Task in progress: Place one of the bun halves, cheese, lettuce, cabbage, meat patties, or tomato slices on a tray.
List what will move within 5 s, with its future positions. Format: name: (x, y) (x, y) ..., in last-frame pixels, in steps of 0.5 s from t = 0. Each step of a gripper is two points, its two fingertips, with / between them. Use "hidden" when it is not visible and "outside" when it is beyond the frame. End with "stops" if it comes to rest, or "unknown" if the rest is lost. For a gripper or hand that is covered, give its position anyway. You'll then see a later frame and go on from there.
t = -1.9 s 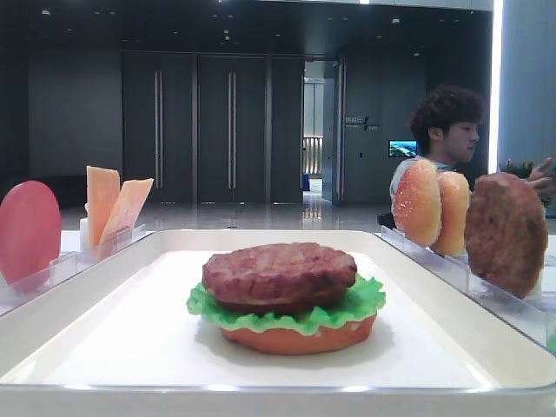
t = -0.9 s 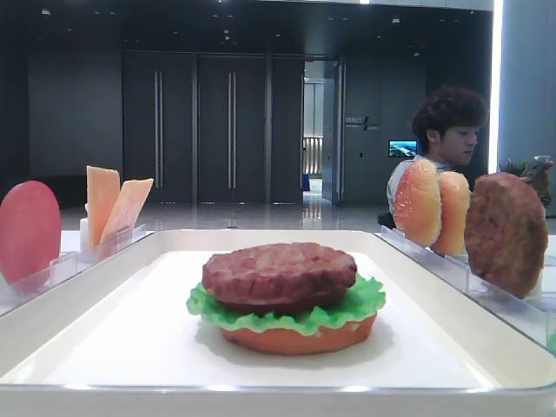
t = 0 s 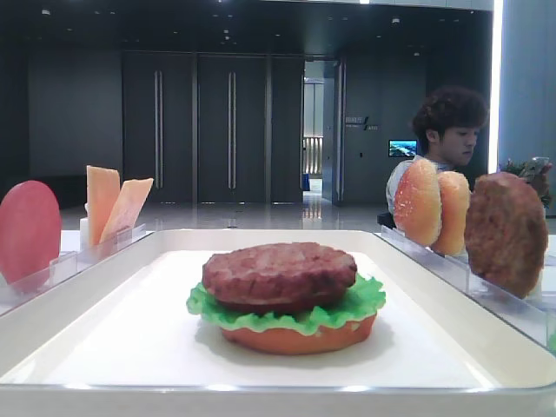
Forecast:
robot's left gripper: outside outside outside outside outside/(31, 91) (37, 92)/(75, 93) (95, 100)/(133, 100) (104, 132)/(142, 135) (118, 135)/(154, 137) (120, 179)/(156, 181) (121, 201)/(157, 204)

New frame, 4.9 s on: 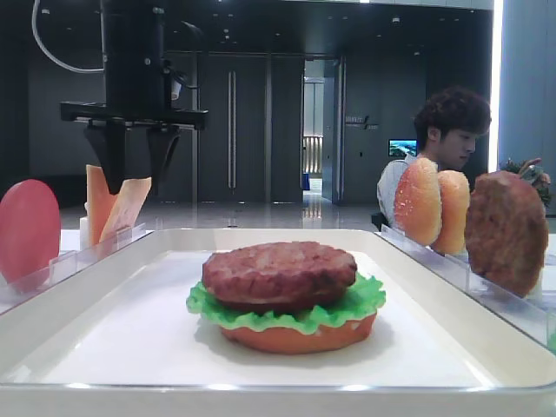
orange cheese slice: (122, 215) (122, 215) (111, 212) (125, 199) (138, 160) (111, 127) (172, 87) (255, 67) (300, 132) (304, 173) (299, 191)
robot's left gripper: (121, 198)/(157, 202) (119, 204)/(138, 207) (111, 203)/(113, 204) (125, 187)/(127, 187) (139, 147)/(142, 147) (96, 117)/(99, 117) (138, 70)/(141, 69) (238, 37)/(241, 34) (289, 118)/(292, 115) (292, 157)/(295, 153) (292, 174)/(295, 170)

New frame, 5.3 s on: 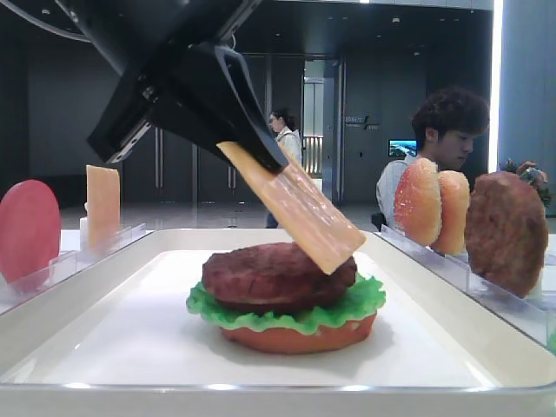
orange cheese slice: (294, 207) (284, 210) (270, 234) (269, 252) stops
robot's left gripper: (282, 189)/(285, 186) (269, 196)/(275, 190) (230, 228)/(292, 176) (185, 251)/(262, 200) (144, 220)/(218, 186) (60, 141)/(128, 131) (51, 109)/(115, 102) outside outside outside outside

